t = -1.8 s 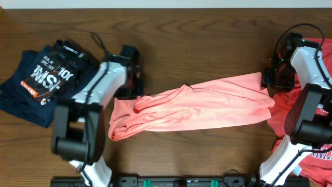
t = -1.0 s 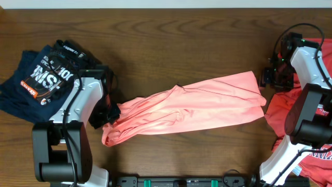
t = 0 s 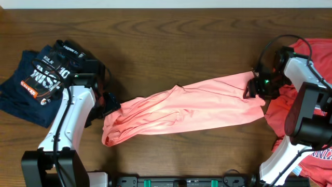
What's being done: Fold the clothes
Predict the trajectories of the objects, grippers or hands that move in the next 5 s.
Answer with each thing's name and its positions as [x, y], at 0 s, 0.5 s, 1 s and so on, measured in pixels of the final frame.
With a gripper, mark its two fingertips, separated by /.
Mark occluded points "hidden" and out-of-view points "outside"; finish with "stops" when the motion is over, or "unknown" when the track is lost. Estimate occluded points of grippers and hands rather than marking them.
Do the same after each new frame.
pink t-shirt: [187, 108] [186, 109] [186, 109] [184, 109] [178, 108] [172, 107] [168, 107] [168, 107] [170, 107] [184, 106] [192, 105]
robot's left gripper: [92, 121]/[113, 110] [91, 122]/[115, 109] [100, 127]/[121, 117] [108, 118]/[109, 118] [99, 105]/[99, 105] [95, 112]/[96, 112] [92, 124]/[104, 119] [98, 120]/[99, 120] [100, 105]/[101, 104] [157, 96]/[157, 96] [192, 89]/[195, 89]
robot's right gripper: [244, 97]/[256, 98] [249, 100]/[250, 100] [249, 100]/[251, 100] [247, 100]/[253, 100] [241, 97]/[263, 100] [243, 98]/[265, 101] stops

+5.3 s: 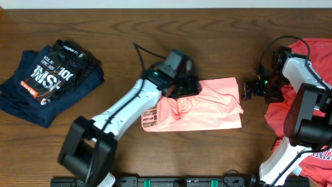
pink t-shirt: [192, 105] [192, 105] [192, 105] [205, 101] [205, 100] [189, 104] [183, 107] [182, 109] [181, 109] stops
robot's left gripper: [188, 91]/[201, 89] [122, 90]/[135, 84] [119, 91]/[132, 85] [116, 97]/[129, 90] [115, 97]/[129, 91] [115, 103]/[129, 97] stops
robot's right gripper: [243, 99]/[265, 102] [231, 94]/[249, 97] [222, 96]/[239, 98] [237, 96]/[237, 96] [224, 84]/[224, 84] [180, 95]/[180, 95] [187, 84]/[187, 84] [164, 116]/[170, 112] [167, 120]/[174, 113] [188, 93]/[199, 87] [170, 140]/[178, 132]

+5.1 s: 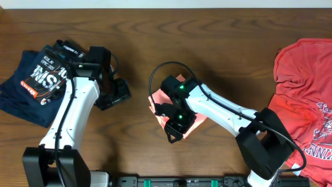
pink t-shirt: [180, 107] [180, 107] [181, 107] [165, 100] [120, 83] [54, 61] [53, 64] stops
robot's left gripper: [114, 103]/[129, 96] [127, 91]/[146, 85] [152, 106]/[171, 105] [159, 109]/[160, 109] [92, 57]/[93, 57] [32, 75]/[43, 67] [39, 70]/[59, 54] [103, 92]/[128, 88] [96, 103]/[123, 99] [91, 115]/[119, 112] [91, 115]/[119, 112]
robot's right gripper: [171, 141]/[178, 134] [189, 112]/[203, 103] [203, 102]/[221, 95] [205, 101]/[222, 95] [212, 98]/[230, 93] [212, 98]/[230, 93] [208, 80]/[234, 76] [227, 82]/[252, 85] [241, 85]/[268, 89] [249, 112]/[279, 116] [248, 122]/[278, 126]

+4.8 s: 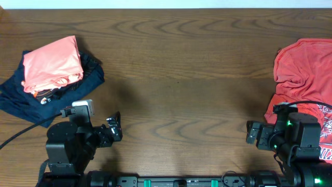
robot's left gripper: [91, 115]/[119, 112] [91, 115]/[119, 112] [91, 115]/[119, 112] [91, 115]/[119, 112] [91, 115]/[119, 112] [87, 121]/[116, 118] [92, 111]/[118, 109] [90, 106]/[117, 105] stops
robot's right gripper: [248, 122]/[278, 126] [250, 107]/[280, 109] [242, 103]/[271, 101] [239, 105]/[267, 103] stops

